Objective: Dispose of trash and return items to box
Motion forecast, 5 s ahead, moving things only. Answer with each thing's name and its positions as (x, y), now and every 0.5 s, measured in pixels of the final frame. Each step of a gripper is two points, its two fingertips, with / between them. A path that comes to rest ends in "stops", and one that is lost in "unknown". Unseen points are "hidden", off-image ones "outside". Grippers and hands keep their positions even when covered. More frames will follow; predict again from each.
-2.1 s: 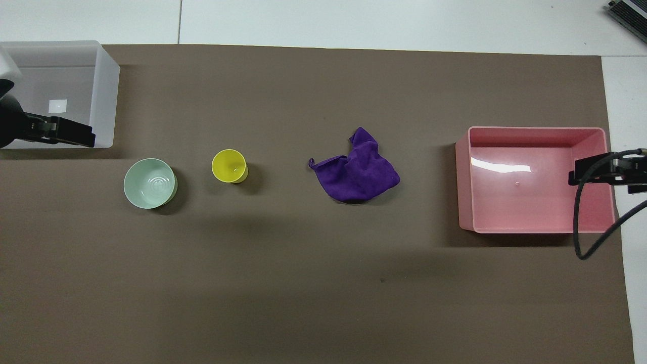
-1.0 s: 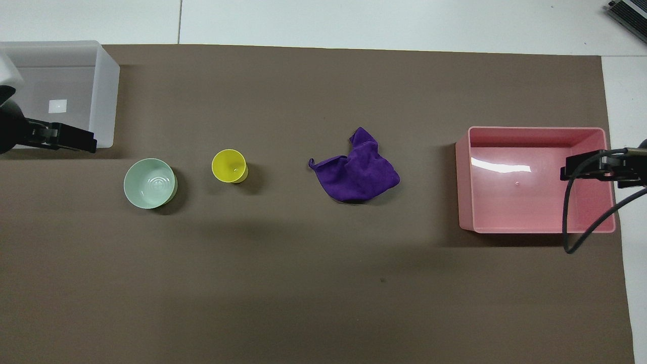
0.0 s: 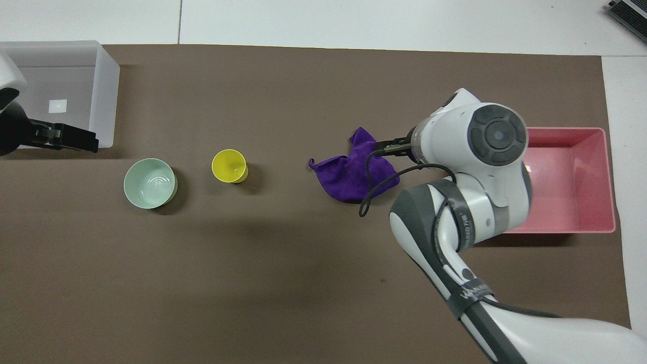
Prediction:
purple cloth: (357, 172) (357, 172) (358, 171) (374, 165) (407, 151) (487, 133) (541, 153) (530, 175) (517, 183) stops
pale green bowl: (151, 183) (151, 183) (151, 183) (151, 183) (151, 183) (151, 183) (147, 174) (105, 119) (41, 72) (27, 83) (41, 94)
robot's left gripper: (90, 144)/(34, 139) (106, 145)/(55, 141) (127, 157)/(81, 153) (135, 175)/(94, 176) (136, 182)/(99, 189) (141, 187)/(122, 191) (127, 181)/(126, 181) (83, 126)/(82, 127) (13, 81)/(12, 82) outside (14, 99)/(13, 100)
robot's right gripper: (422, 144)/(383, 148) (382, 154)/(348, 161) (378, 164)/(356, 171) (374, 170)/(371, 170) (403, 149)/(400, 150) (492, 127)/(489, 127) (558, 150)/(555, 150) (541, 172)/(537, 172) (538, 171)/(526, 171) (546, 158)/(505, 153) (607, 155)/(555, 148)

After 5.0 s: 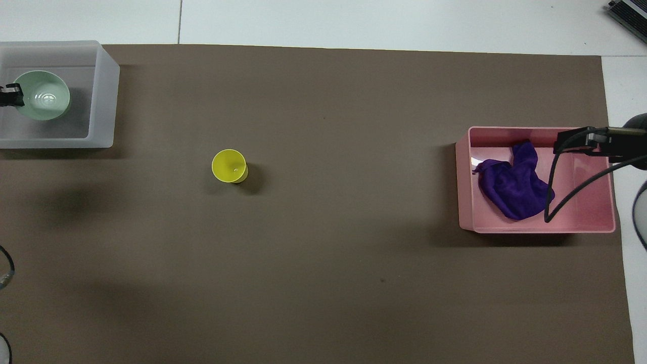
yellow cup: (229, 166) (229, 166) (229, 166) (229, 166) (229, 166) (229, 166) (201, 148) (108, 105) (35, 93) (26, 99) (29, 98)
robot's left gripper: (14, 100)/(13, 100) (25, 84)/outside (76, 86)/(31, 83) (175, 130)/(134, 125) (223, 162)/(185, 157) (223, 170)/(208, 167) (191, 146)/(190, 146) (86, 104)/(85, 104) (2, 92)/(1, 92) (1, 100)/outside (5, 99)/(4, 99)
robot's right gripper: (611, 156)/(558, 148) outside/(595, 163) (646, 176)/(589, 167) stops

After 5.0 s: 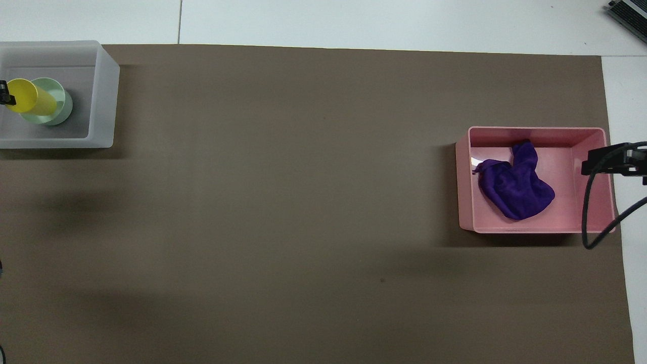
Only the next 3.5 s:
robot's left gripper: (6, 99)/(5, 99) (18, 98)/(8, 101) (27, 79)/outside (90, 102)/(42, 96) (112, 144)/(59, 135) (86, 164)/(29, 155) (71, 170)/(11, 161) (60, 169)/(0, 162)

